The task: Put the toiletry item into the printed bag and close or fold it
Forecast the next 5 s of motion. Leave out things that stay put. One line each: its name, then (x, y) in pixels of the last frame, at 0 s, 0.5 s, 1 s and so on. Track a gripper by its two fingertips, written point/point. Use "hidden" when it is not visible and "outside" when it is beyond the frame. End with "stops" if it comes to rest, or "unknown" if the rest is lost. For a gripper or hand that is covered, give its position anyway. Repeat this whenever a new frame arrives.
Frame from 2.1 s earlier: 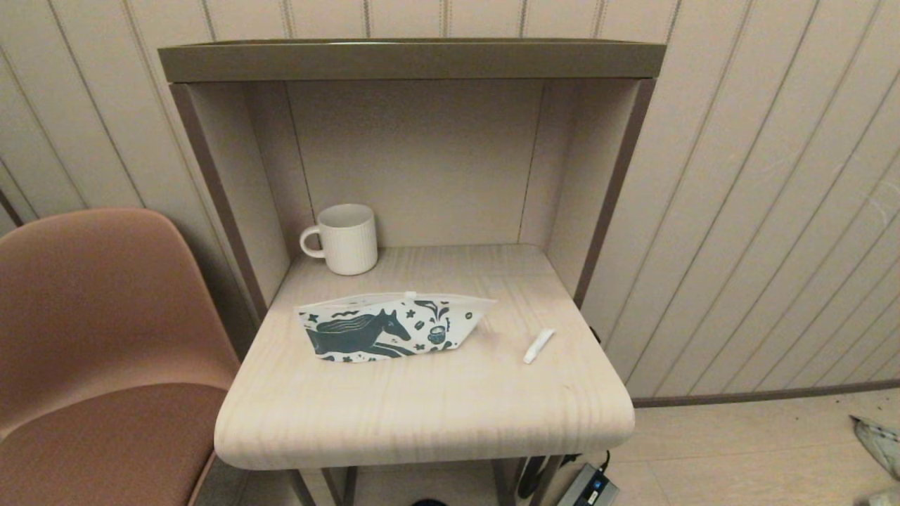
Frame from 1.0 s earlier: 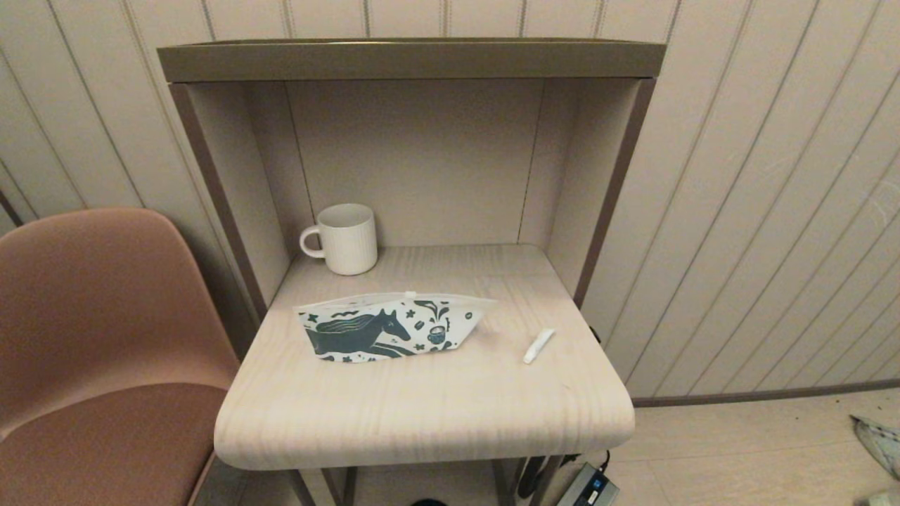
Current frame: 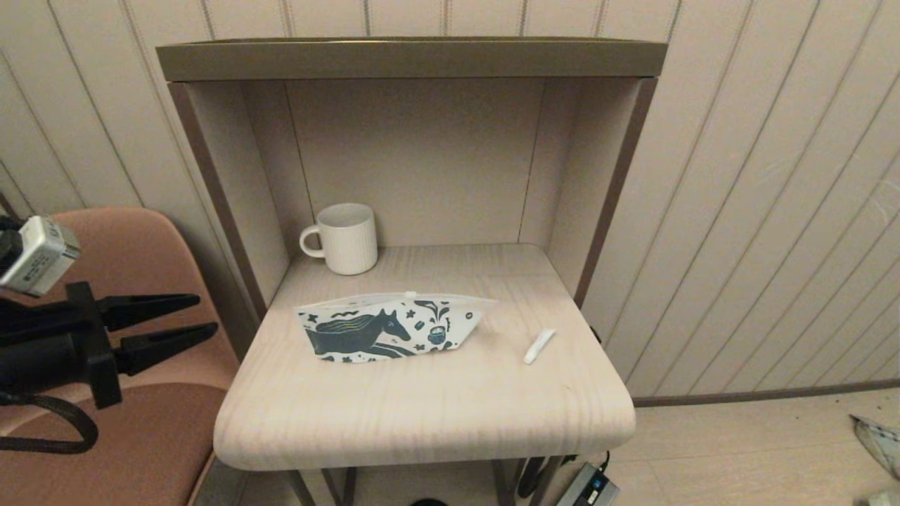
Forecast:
horse-print zip bag: (391, 326) (391, 326) (391, 326) (391, 326) (390, 327) (389, 327) (388, 315) (392, 301) (408, 315) (424, 328) (427, 334)
robot's left gripper: (200, 296)/(217, 322) (231, 307)/(244, 367) (284, 310)/(290, 381) (327, 301)/(332, 370) (345, 307)/(349, 360) (348, 334)/(348, 335) (343, 308)/(344, 310) (356, 308)/(356, 309) (382, 327)/(382, 328) stops
robot's right gripper: outside outside outside outside outside outside outside outside outside outside (857, 331)/(858, 329)

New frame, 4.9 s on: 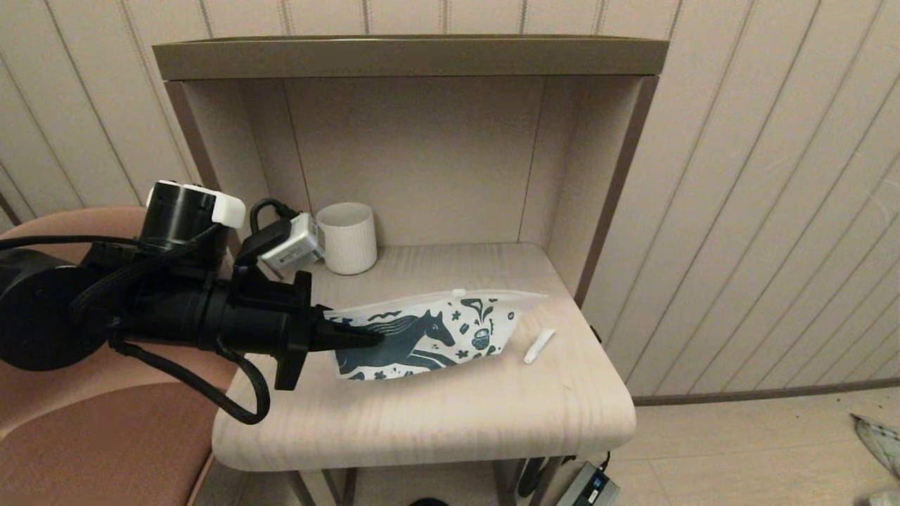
horse-print zip bag: (426, 333) (434, 340) (446, 356) (450, 360) (449, 357) (449, 355) (449, 352) stops
robot's left gripper: (383, 331)/(383, 333) (390, 338)/(390, 340) (401, 352)/(402, 354) (402, 355)/(403, 356) (413, 350)/(413, 352) (405, 356)/(405, 358) (399, 341)/(399, 342) stops
robot's right gripper: outside (636, 361)/(637, 359) (537, 363)/(547, 327) (476, 344)/(499, 289) (472, 330)/(485, 274) (483, 355)/(493, 293) (482, 362)/(491, 296) (484, 335)/(498, 272) (479, 348)/(493, 283) (474, 350)/(489, 287) (478, 343)/(488, 300)

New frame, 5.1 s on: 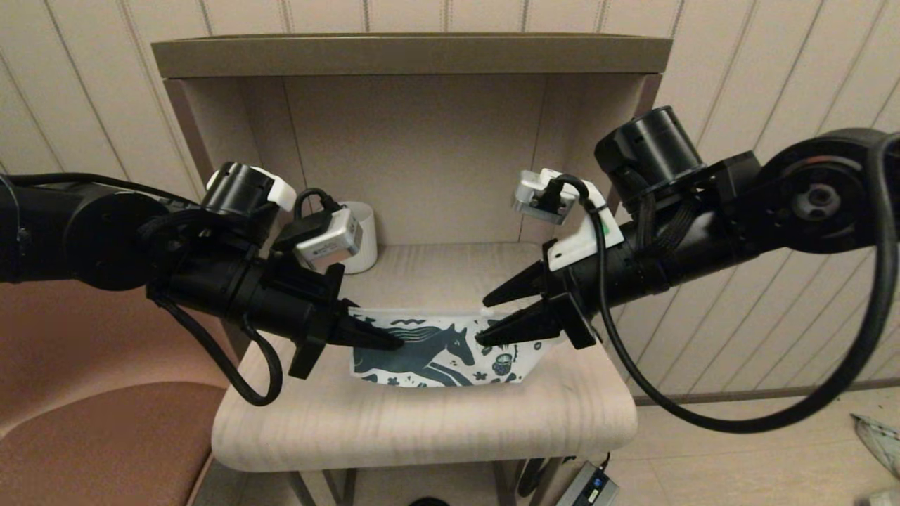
robot's right gripper: (479, 341)/(487, 304) (483, 322)/(484, 318) (503, 325)/(504, 321) (539, 326)/(540, 322) (557, 329)/(557, 326) (532, 323)/(532, 319) (504, 327)/(505, 323) (485, 328)/(486, 324) (514, 318)/(515, 315) (515, 317)/(515, 315) (528, 302)/(528, 300)

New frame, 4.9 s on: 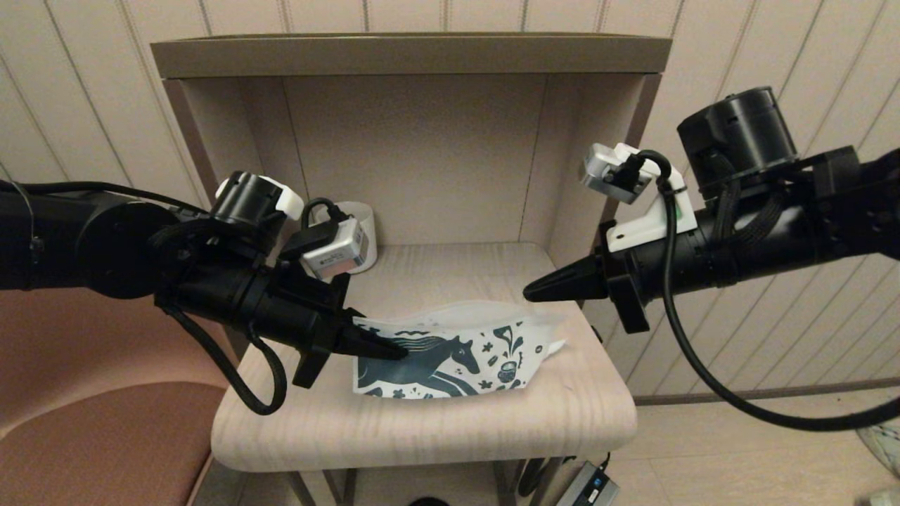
horse-print zip bag: (454, 350) (437, 336) (420, 321) (381, 294) (376, 292) (375, 297) (374, 303) stops
robot's left gripper: (406, 347)/(406, 349) (406, 346)/(406, 348) (382, 324)/(382, 326) (334, 295)/(334, 296) (333, 295)/(333, 296) (332, 298)/(332, 300) (332, 305)/(332, 306) stops
robot's right gripper: (528, 297)/(528, 295) (522, 305)/(522, 303) (544, 281)/(544, 279) (563, 300)/(564, 299) (561, 309)/(563, 307) (534, 346)/(558, 321) (527, 376)/(561, 338) (507, 359)/(545, 321) (514, 356)/(555, 314) (524, 380)/(565, 334) (505, 377)/(547, 335)

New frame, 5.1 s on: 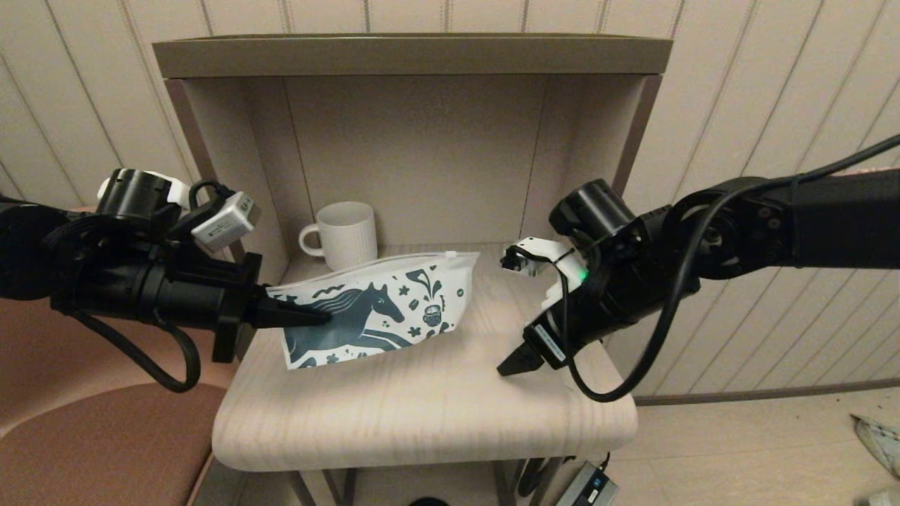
horse-print zip bag: (374, 309) (374, 309) (374, 311) (373, 309) (374, 297) (388, 303) (400, 315) (407, 324) stops
small white tube: hidden (534, 345) (528, 342) (520, 332) (529, 285) (508, 295) (482, 311) (473, 322) (482, 326) (492, 329) (493, 343)
robot's left gripper: (329, 311)/(329, 313) (329, 312)/(329, 314) (328, 313)/(328, 315) (328, 315)/(328, 316) (338, 303)/(338, 304) (363, 304)/(363, 305) (367, 309)/(368, 311) (379, 308)/(379, 310) (379, 313)/(380, 316) stops
robot's right gripper: (502, 375)/(544, 333) (496, 373)/(540, 334) (516, 369)/(537, 349) (529, 359)/(532, 357) (539, 291)/(542, 290) (518, 292)/(522, 291) (483, 332)/(487, 331) (472, 337)/(476, 338) (486, 333)/(489, 335) (496, 338)/(500, 340) (498, 355)/(502, 356)

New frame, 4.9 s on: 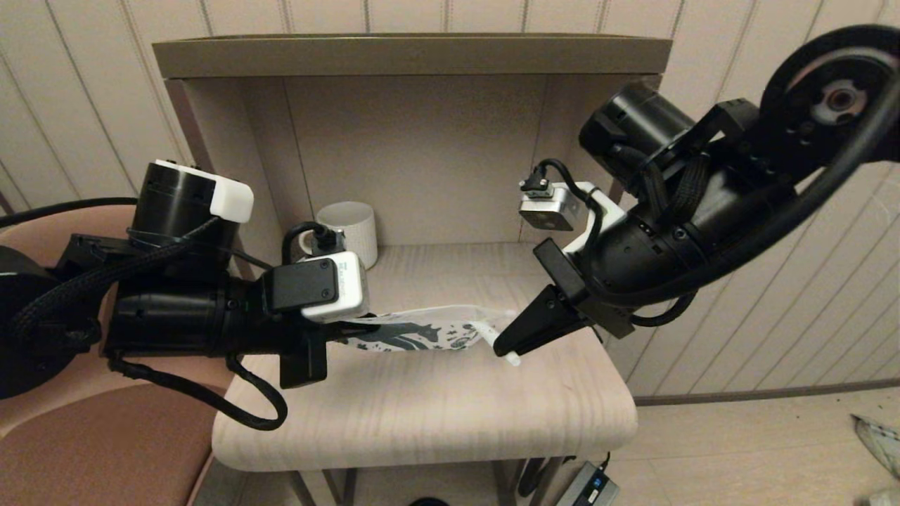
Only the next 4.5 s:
horse-print zip bag: (412, 327) (412, 327) (419, 333) (431, 341) (434, 346) (437, 351) (436, 353) (436, 346) (443, 306) (450, 264)
small white tube: (496, 343) (482, 344) (475, 343) (469, 348) hidden hidden hidden hidden hidden hidden
robot's left gripper: (379, 319)/(379, 321) (378, 323)/(379, 325) (384, 328)/(384, 330) (389, 332)/(390, 335) (396, 341)/(396, 344) (396, 345)/(396, 348) (398, 344)/(398, 346) (390, 328)/(390, 330) (396, 272)/(397, 273) (404, 257)/(405, 258)
robot's right gripper: (501, 356)/(505, 357) (486, 355)/(490, 356) (477, 351)/(481, 352) (467, 354)/(471, 355) (463, 349)/(467, 350) (467, 344)/(469, 345) (482, 330)/(484, 330) (504, 320)/(506, 320) (582, 314)/(584, 314) (581, 321)/(582, 320)

